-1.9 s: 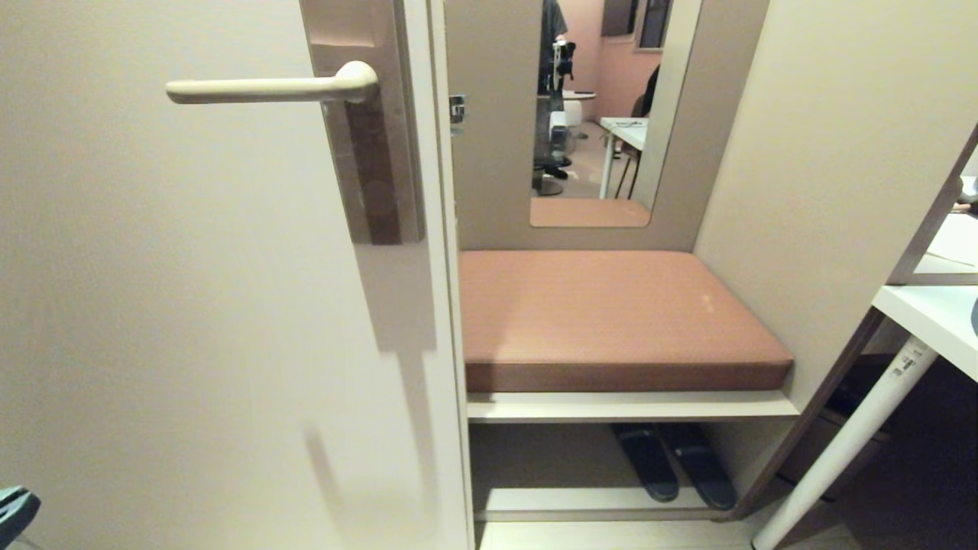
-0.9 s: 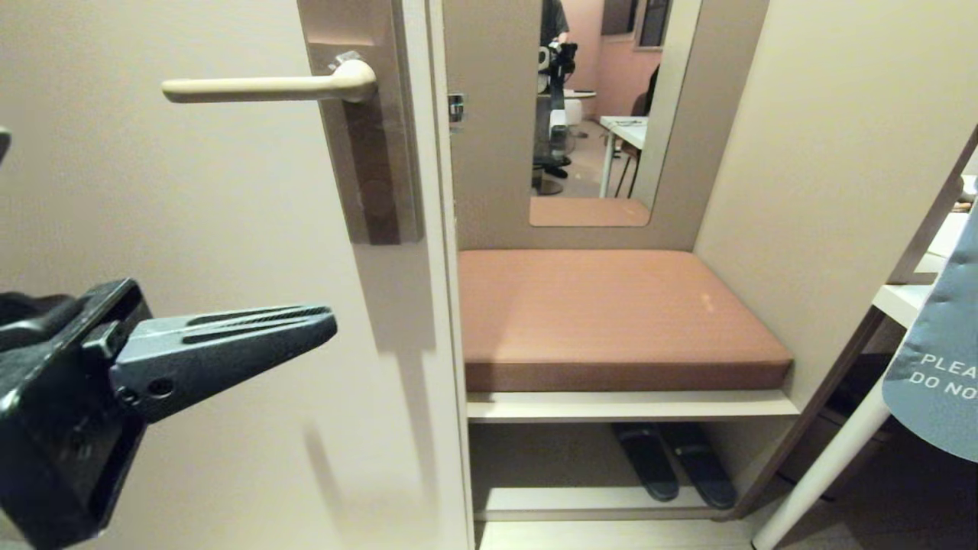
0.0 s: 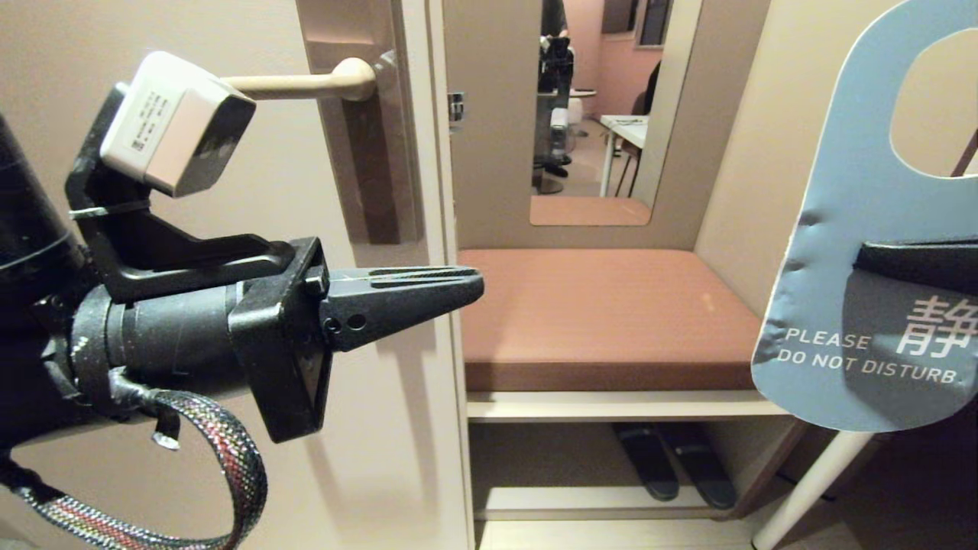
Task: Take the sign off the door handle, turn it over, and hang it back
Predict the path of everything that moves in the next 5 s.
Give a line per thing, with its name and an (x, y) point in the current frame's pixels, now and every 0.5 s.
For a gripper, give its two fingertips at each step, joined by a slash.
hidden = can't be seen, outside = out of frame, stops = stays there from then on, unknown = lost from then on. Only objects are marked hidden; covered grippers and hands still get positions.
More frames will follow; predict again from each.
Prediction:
two-sided door hanger sign: (886, 217) (858, 220) (825, 220) (763, 193) (716, 180) (684, 179) (652, 177) (642, 180) (636, 174) (626, 167) (622, 176)
robot's left gripper: (477, 287)/(478, 289) (496, 296)/(523, 329) (495, 273)/(553, 338) (535, 252)/(623, 334) (577, 282)/(690, 397) (604, 279)/(738, 402) (617, 279)/(763, 414) (623, 290)/(748, 411) (680, 346)/(699, 366) (679, 348)/(700, 369) (675, 353)/(695, 375)
robot's right gripper: (852, 242)/(848, 240) (796, 266)/(792, 263) (762, 269)/(758, 266) (695, 239)/(692, 236) (622, 245)/(620, 242) (591, 249)/(588, 246) (568, 243)/(566, 240) (562, 246)/(560, 243) (555, 244)/(554, 241) (545, 231)/(544, 229) (545, 248)/(543, 245)

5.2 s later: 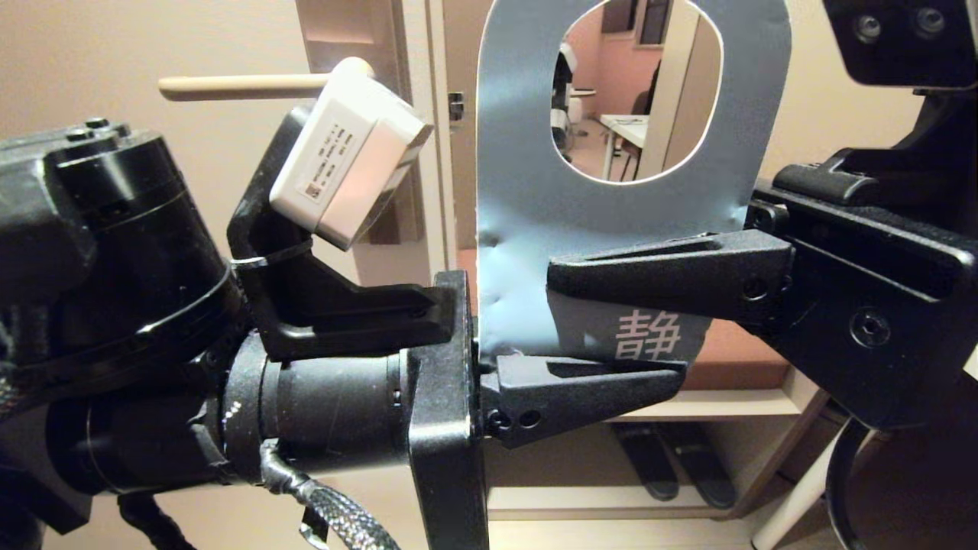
two-sided door hanger sign: (620, 180) (631, 176) (642, 171) (667, 176) (647, 175) (585, 188) (470, 196) (355, 204) (275, 225) (226, 257) (178, 289)
robot's left gripper: (668, 362)/(688, 385) (658, 371)/(678, 395) (659, 369)/(679, 393) (651, 362)/(669, 385) (642, 355)/(660, 377) (595, 352)/(609, 370) (505, 312)/(514, 323) (416, 304)/(424, 313) (308, 273)/(317, 278) (217, 287)/(230, 290) (198, 324)/(211, 327)
robot's right gripper: (546, 252)/(545, 249) (559, 253)/(557, 250) (571, 267)/(550, 222) (597, 287)/(554, 205) (649, 318)/(586, 217) (704, 262)/(645, 197) (753, 285)/(710, 235) (762, 261)/(762, 260) (804, 306)/(804, 306) (913, 380)/(914, 379) outside

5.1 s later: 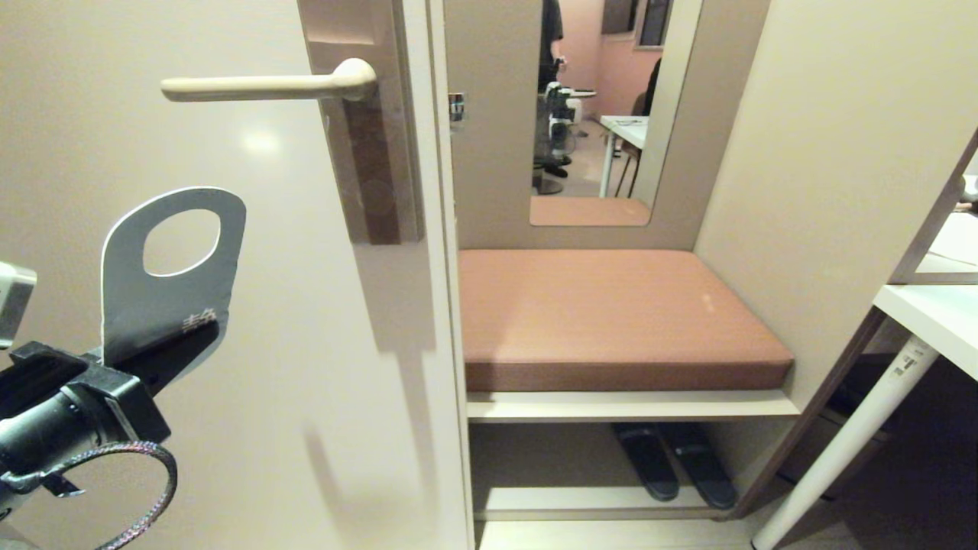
two-sided door hanger sign: (171, 293) (158, 314) (134, 325) (92, 316) (71, 314) (55, 297) (45, 267) (48, 232) (68, 193) (116, 151) (164, 132)
robot's left gripper: (197, 326)/(210, 329) (173, 349)/(188, 351) (144, 357)/(159, 358) (111, 354)/(128, 354) (104, 354)/(120, 354) (79, 349)/(96, 347) (68, 311)/(85, 308) (75, 288)/(90, 284) (102, 259)/(115, 254) (156, 210)/(168, 205) (204, 195)/(216, 190)

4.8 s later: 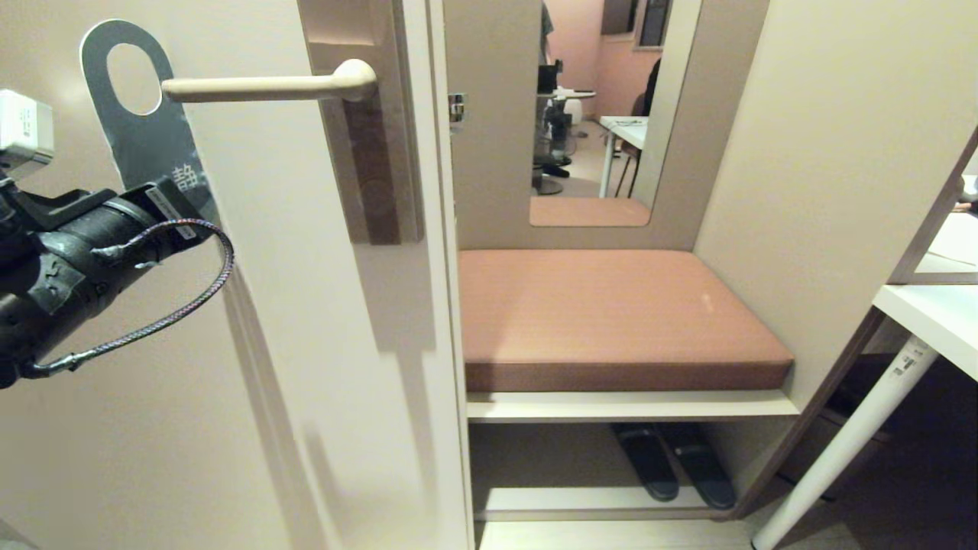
two-sided door hanger sign: (151, 133) (183, 131) (208, 144) (218, 145) (228, 146) (240, 149) (254, 157) (268, 165) (277, 170) stops
robot's left gripper: (190, 200)/(203, 195) (232, 196)/(244, 191) (255, 206)/(267, 201) (238, 211)/(251, 206) (251, 206)/(264, 202) (283, 210)/(297, 208) (325, 223)/(339, 222) (319, 236)/(353, 236) (297, 234)/(372, 235) (248, 264)/(343, 267) (137, 292)/(245, 291)

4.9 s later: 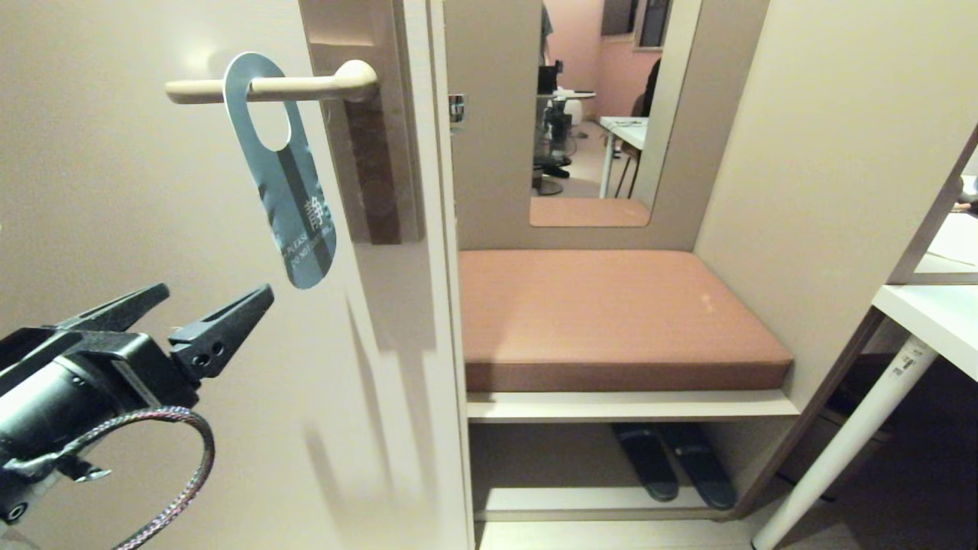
two-sided door hanger sign: (280, 171) (277, 171) (277, 171) (278, 171) (279, 171) (285, 170) (293, 169) (316, 166) (338, 163) (356, 160) (357, 159)
robot's left gripper: (163, 291)/(268, 292) (122, 284)/(232, 286) (121, 284)/(233, 286) (141, 267)/(193, 266) (190, 196)/(192, 196) (240, 160)/(243, 160) (281, 159)/(283, 159) (309, 151)/(311, 151) (335, 145)/(337, 145) (357, 152)/(359, 152) (367, 148)/(369, 148)

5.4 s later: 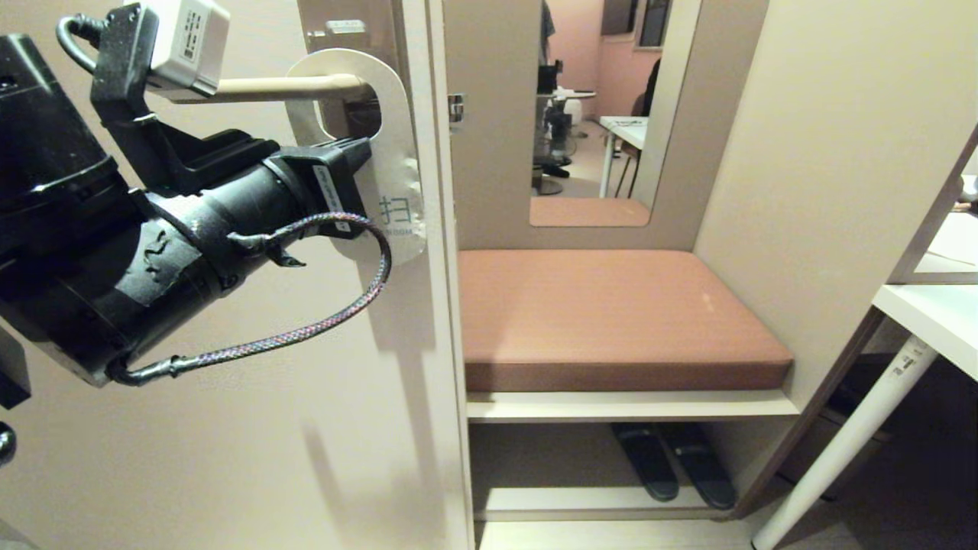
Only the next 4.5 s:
robot's left gripper: (364, 148)/(366, 148) (326, 199)/(328, 199) (205, 285)/(207, 285) (95, 368)/(97, 369) (23, 449)/(26, 449) (9, 511)/(12, 512) outside outside stops

